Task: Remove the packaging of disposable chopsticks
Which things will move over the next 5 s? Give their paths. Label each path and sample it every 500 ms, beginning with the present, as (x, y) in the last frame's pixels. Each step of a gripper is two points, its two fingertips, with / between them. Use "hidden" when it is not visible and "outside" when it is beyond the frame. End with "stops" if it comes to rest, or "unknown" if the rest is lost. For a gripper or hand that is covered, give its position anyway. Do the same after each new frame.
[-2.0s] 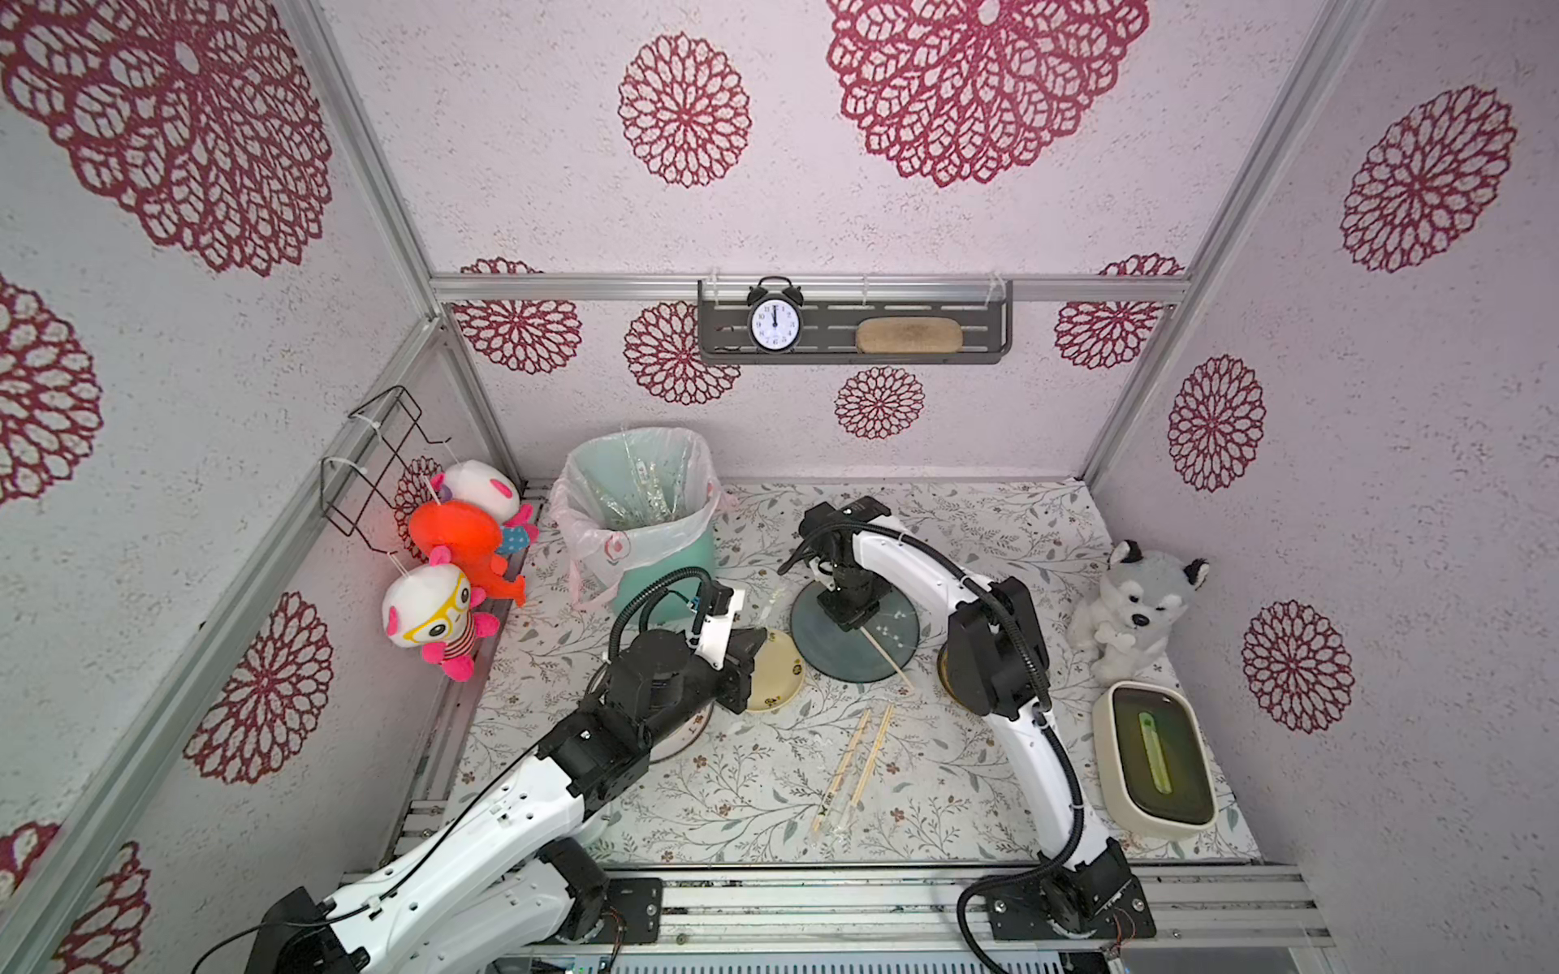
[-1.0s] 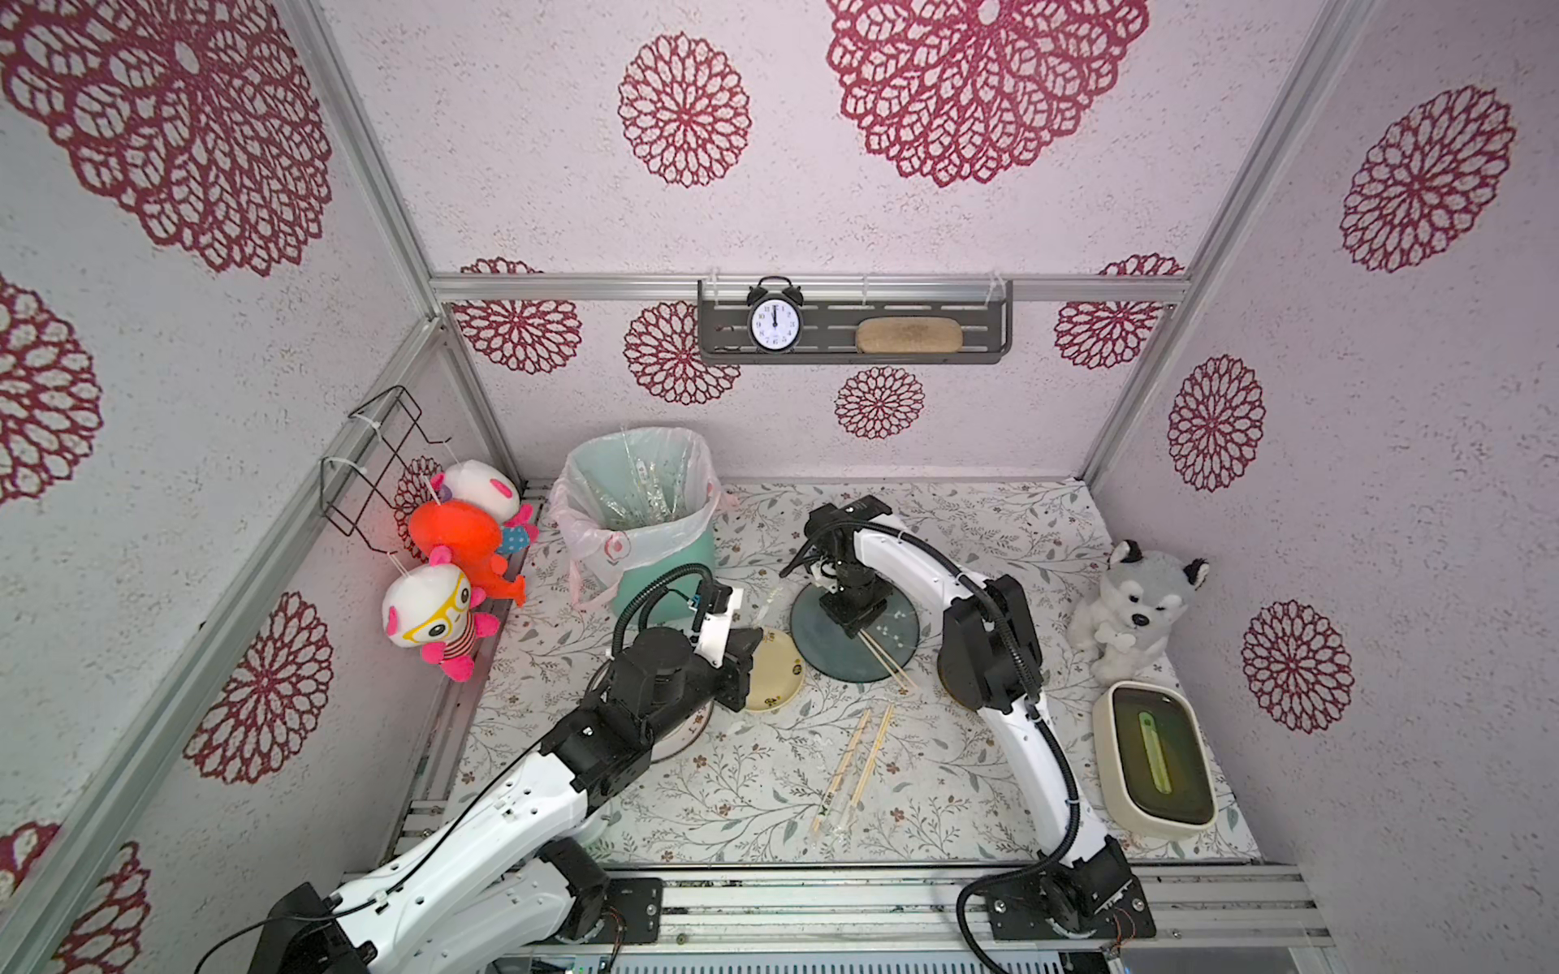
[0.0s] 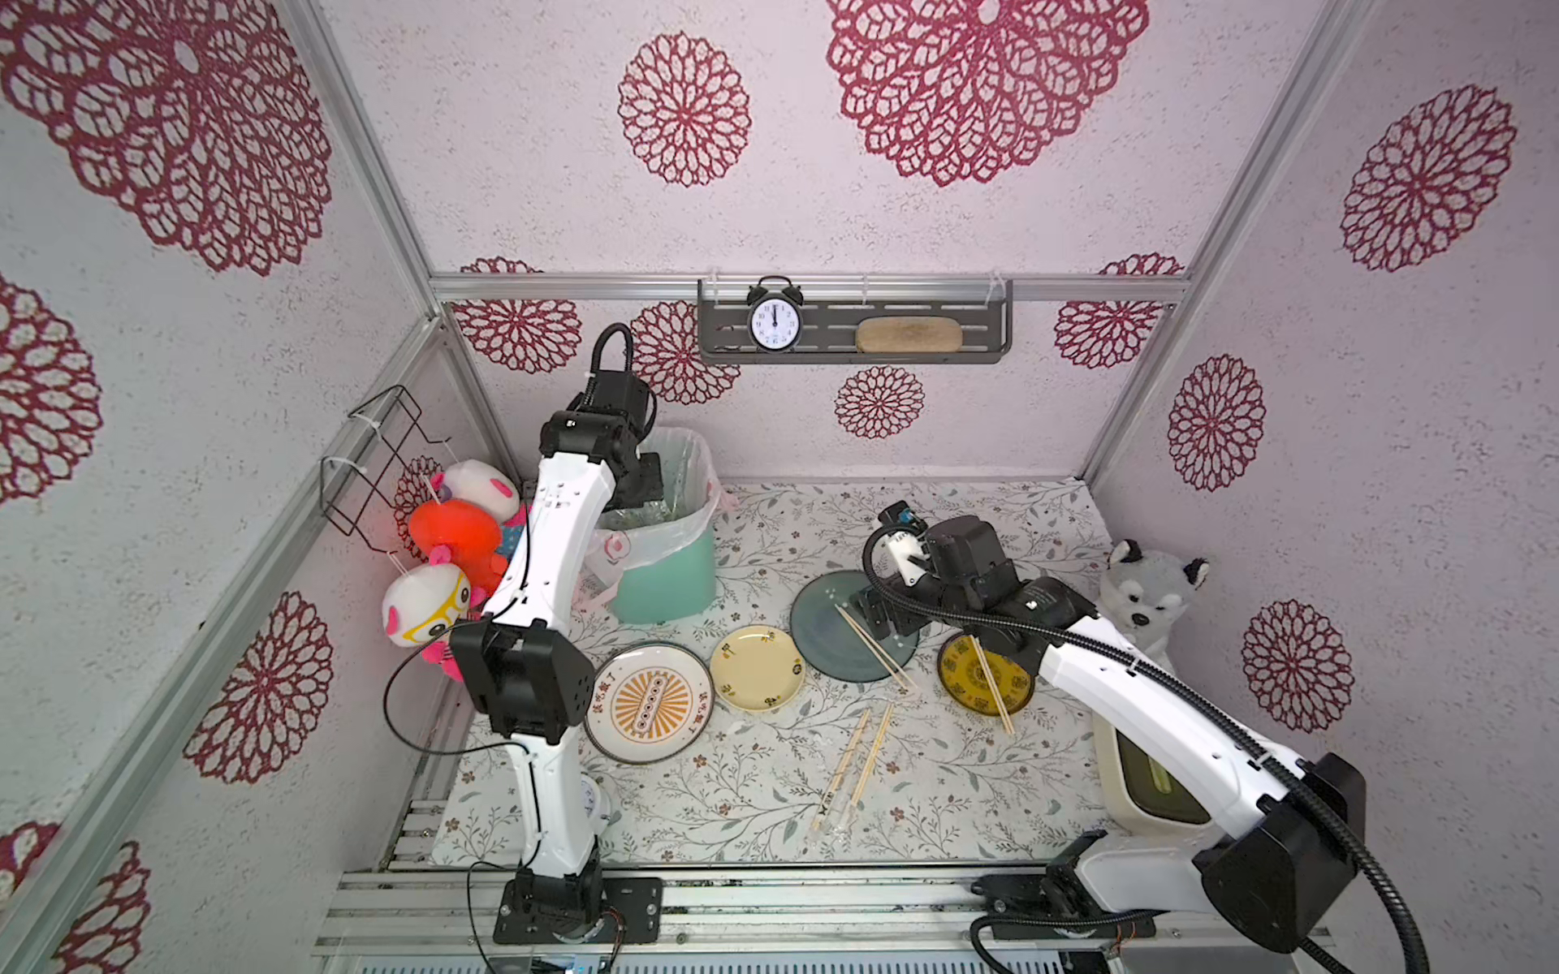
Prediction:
plastic-wrapped chopstick pair: (870, 762) (870, 762) (870, 762) (870, 762) (870, 762) hidden hidden (896, 774) (898, 776) (912, 772) (928, 766)
robot's left gripper: (630, 496)/(632, 496) (590, 494)/(654, 492) (584, 497)/(657, 495) (699, 628)/(763, 645) (768, 704)/(823, 731) (785, 701)/(839, 728) stops
robot's right gripper: (854, 598)/(908, 569) (850, 592)/(904, 563) (862, 607)/(916, 580) (868, 693)/(921, 672) (867, 768)/(918, 755) (860, 762)/(895, 756) (867, 757)/(876, 756) (891, 750)/(907, 749) (895, 762)/(909, 761) (906, 753)/(909, 752) (921, 741)/(922, 741)

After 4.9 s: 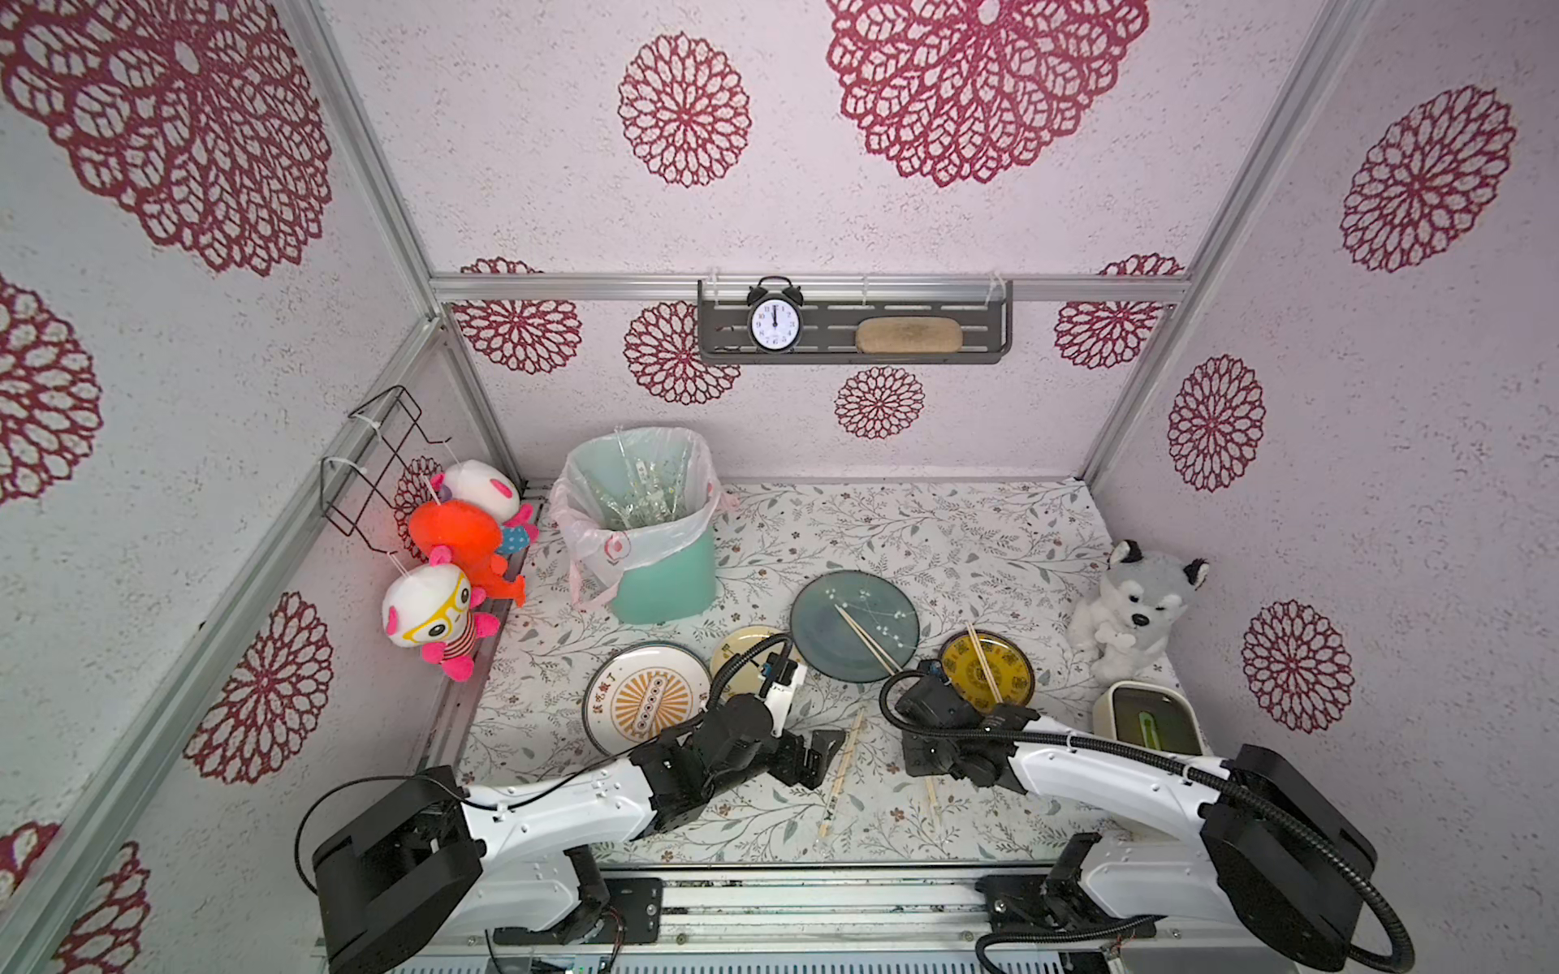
plastic-wrapped chopstick pair: (926, 767) (937, 761) (948, 756) (917, 713) (883, 706) (827, 706) (789, 705) (789, 706) (791, 681) (798, 675) (805, 677)
robot's left gripper: (792, 709)/(843, 737) (795, 708)/(846, 735) (813, 699)/(865, 727) (836, 671)/(886, 704) (820, 645)/(872, 668) (722, 664)/(771, 672) (710, 681)/(759, 687) (709, 681)/(759, 687) (701, 657)/(748, 667) (759, 635)/(787, 662) (812, 655)/(815, 661)
robot's right gripper: (922, 745)/(923, 745) (936, 735)/(937, 735) (948, 734)/(949, 735) (947, 696)/(949, 696) (909, 691)/(910, 691) (797, 701)/(821, 673) (794, 725)/(812, 703) (803, 716)/(805, 714) (816, 708)/(817, 705) (820, 721)/(821, 718) (822, 720)/(823, 717)

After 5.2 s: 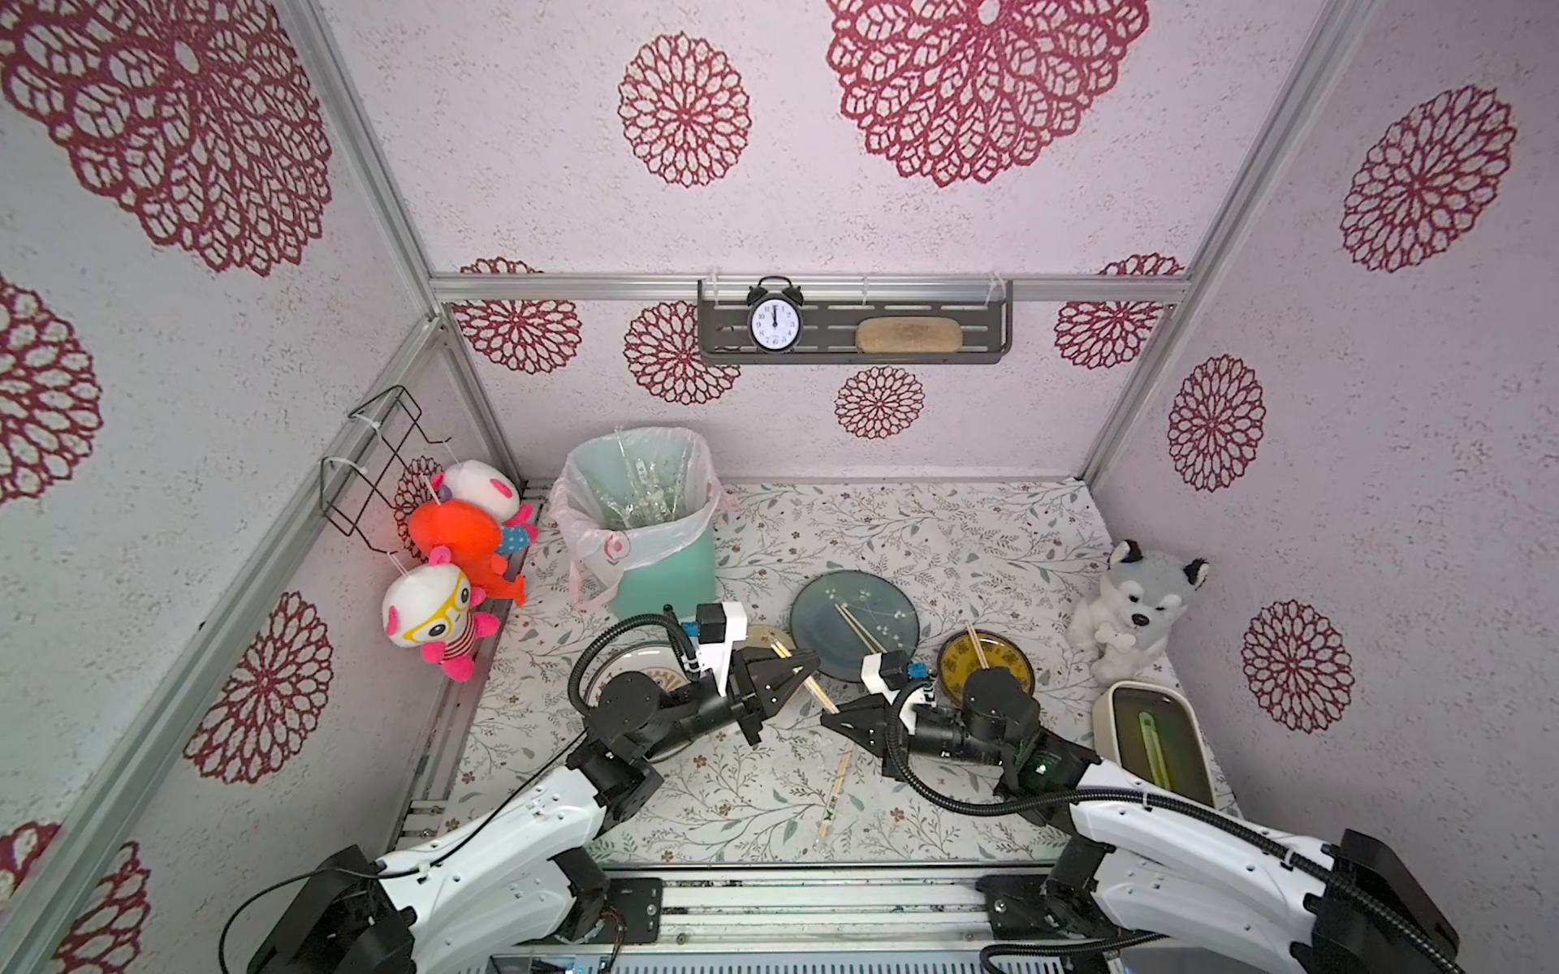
robot's left gripper: (816, 655)/(817, 658) (826, 625)/(828, 627) (829, 636)/(831, 638) (822, 633)/(836, 650) (814, 635)/(819, 649) (820, 630)/(826, 658) (827, 636)/(830, 650) (832, 640)/(833, 644) (836, 643)/(837, 646) (835, 674)/(836, 677) (834, 682)/(835, 685)

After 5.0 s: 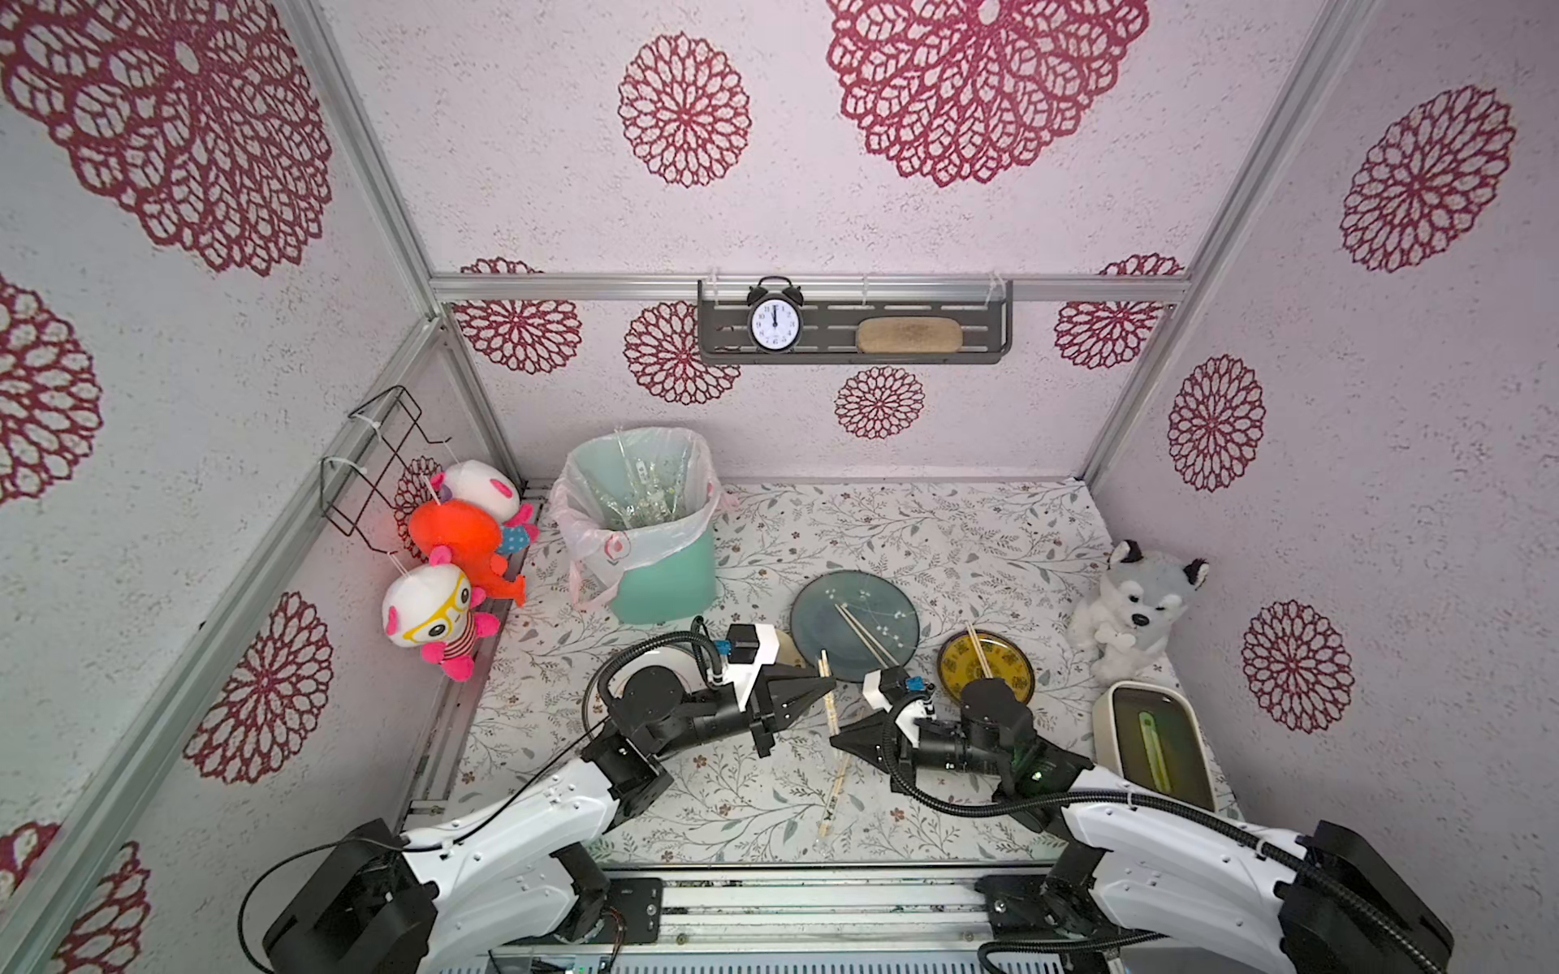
plastic-wrapped chopstick pair: (828, 694) (826, 700) (819, 706) (816, 706) (818, 702) (831, 695) (851, 685) stops
robot's left gripper: (834, 682)/(835, 685) (832, 719)/(833, 722) (823, 716)/(825, 719) (820, 714)/(822, 718) (820, 710)/(822, 713) (800, 689)/(826, 737) (798, 713)/(812, 740) (816, 728)/(822, 743) (835, 730)/(837, 735) stops
robot's right gripper: (832, 737)/(832, 735) (817, 745)/(824, 722) (806, 744)/(811, 726) (799, 738)/(804, 718) (797, 735)/(797, 732) (812, 707)/(813, 704) (831, 696)/(832, 693) (833, 705)/(834, 702) stops

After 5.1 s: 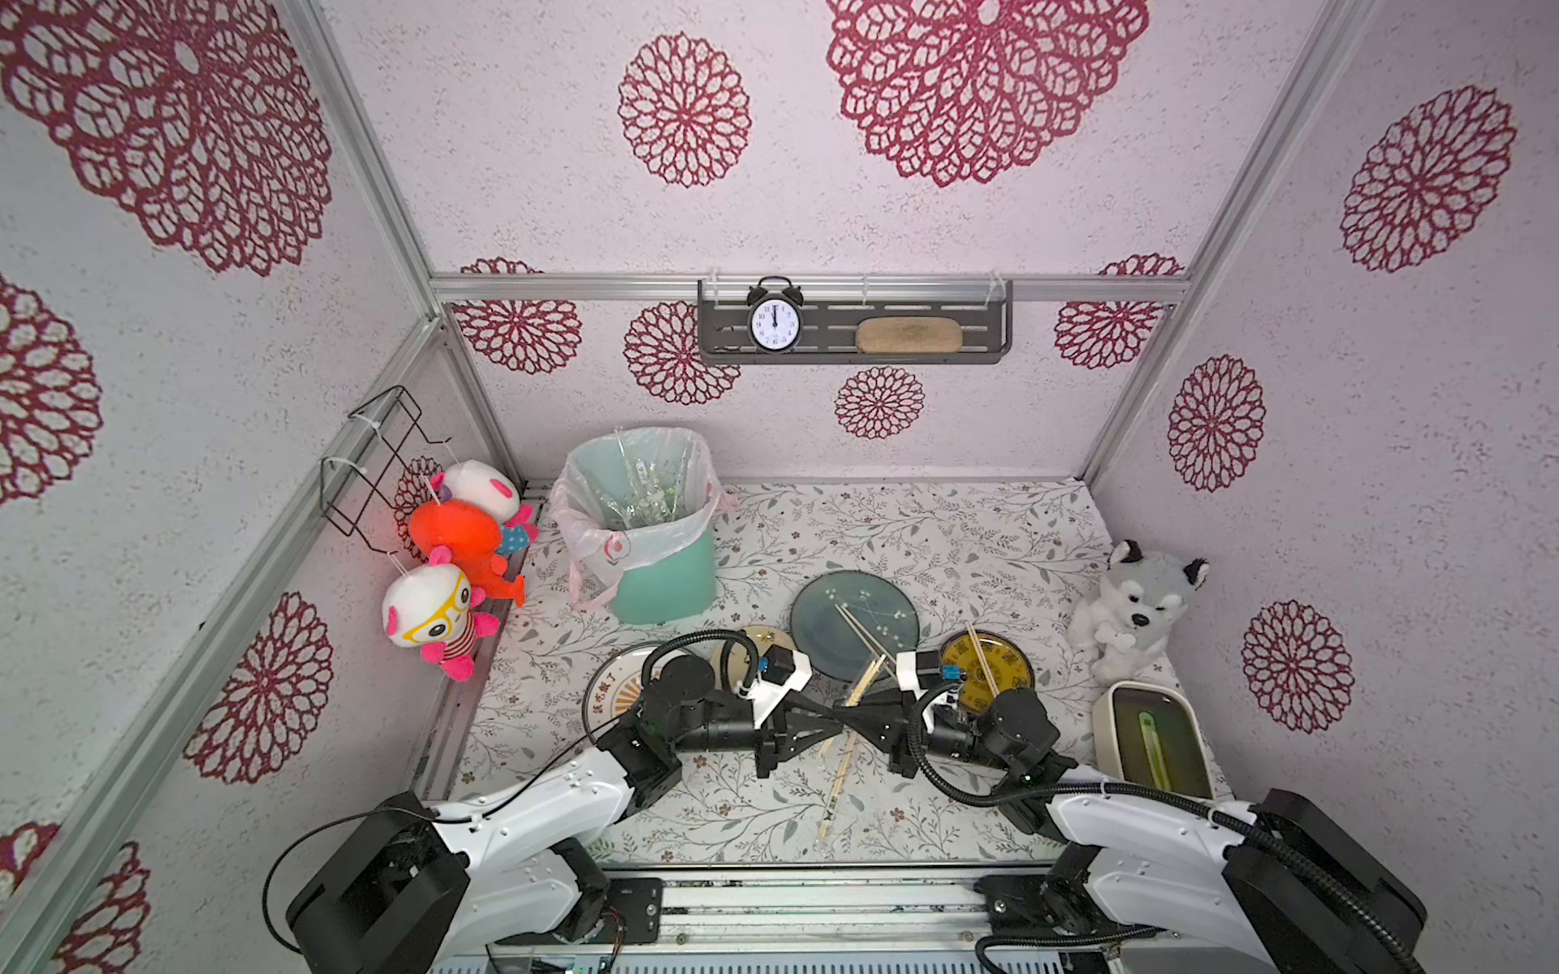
robot's left gripper: (840, 719)/(842, 730) (830, 703)/(842, 755) (813, 718)/(831, 760) (831, 731)/(838, 751) (845, 717)/(848, 731) (844, 718)/(848, 733) (827, 721)/(838, 754) (837, 732)/(841, 747) (839, 744)/(839, 746) (837, 748)/(837, 750) (832, 764)/(832, 766)
robot's right gripper: (833, 713)/(833, 710) (834, 718)/(834, 716) (838, 717)/(838, 714) (836, 716)/(836, 713) (834, 714)/(834, 711) (836, 716)/(836, 713) (841, 712)/(842, 709) (841, 709)/(841, 706) (841, 706)/(842, 703) (839, 706)/(840, 704) (845, 683)/(846, 679)

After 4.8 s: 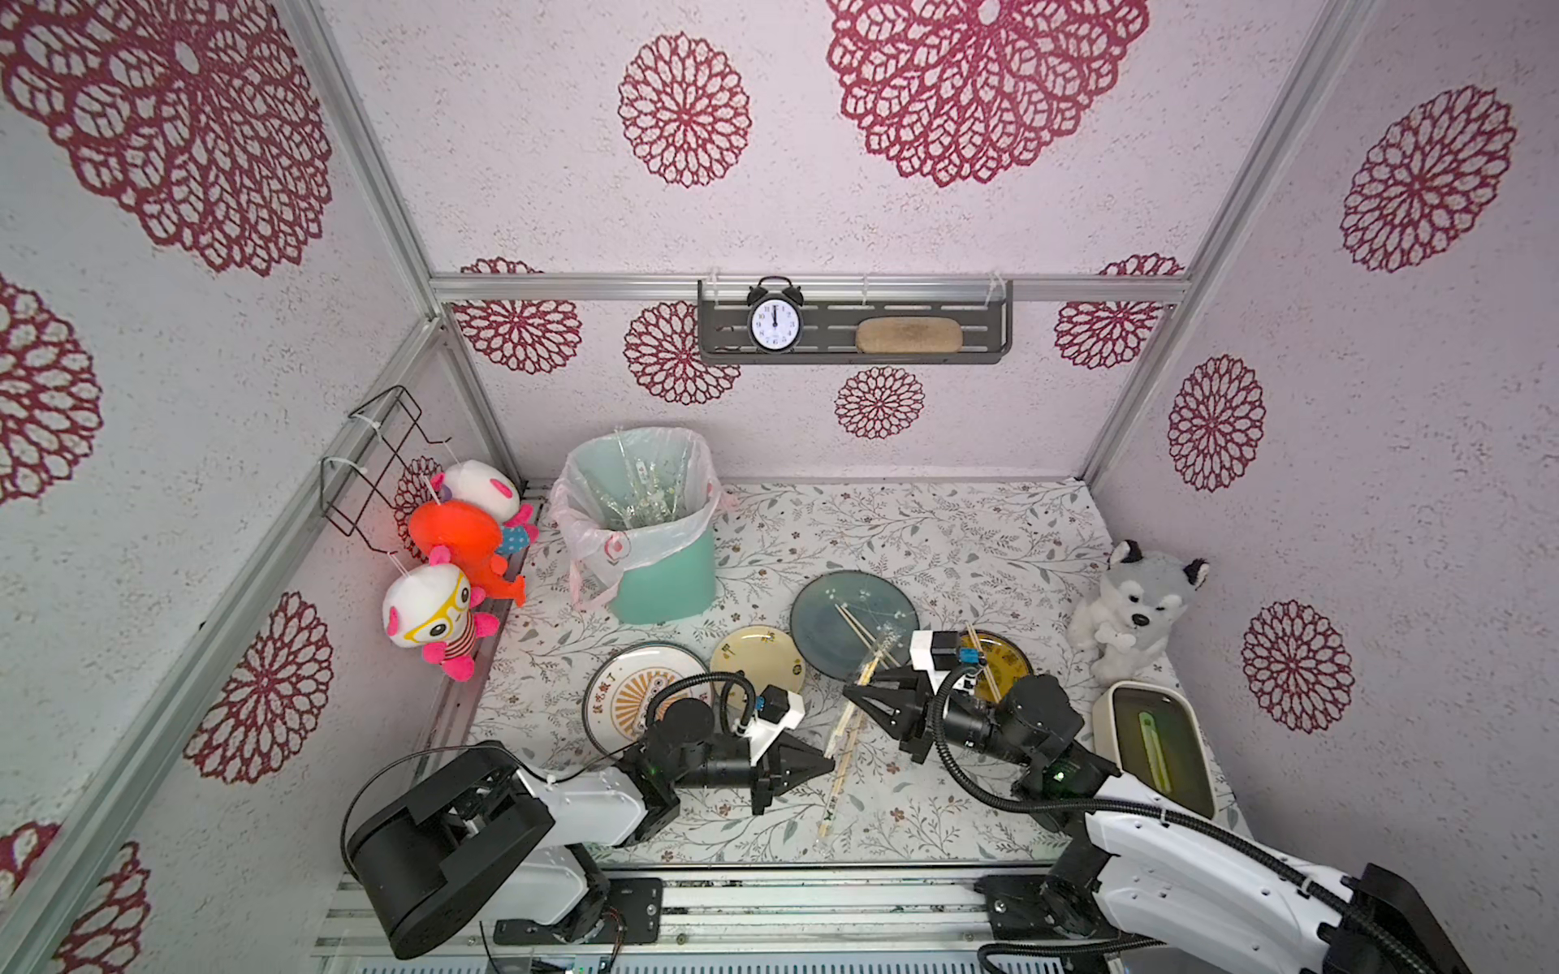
robot's left gripper: (831, 762)/(832, 764) (831, 762)/(832, 764) (831, 759)/(832, 761) (829, 752)/(832, 774) (829, 760)/(831, 768) (835, 759)/(836, 764) (842, 744)/(843, 750) (851, 728)/(851, 734) (859, 707)/(860, 722) (823, 671)/(843, 742) (834, 724)/(844, 762)

